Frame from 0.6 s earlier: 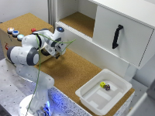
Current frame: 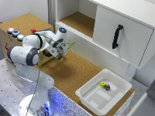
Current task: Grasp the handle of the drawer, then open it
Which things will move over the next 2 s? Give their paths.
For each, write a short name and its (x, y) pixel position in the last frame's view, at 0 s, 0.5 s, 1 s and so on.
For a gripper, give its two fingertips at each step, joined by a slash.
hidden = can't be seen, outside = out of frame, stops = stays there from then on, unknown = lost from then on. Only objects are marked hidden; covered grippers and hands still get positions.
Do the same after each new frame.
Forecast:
wooden drawer with black handle: (43, 49) (46, 51) stops
gripper: (59, 52)/(57, 51) (61, 54)/(60, 53) (62, 55)/(60, 53) (66, 56)/(61, 51) (68, 52)/(61, 47)

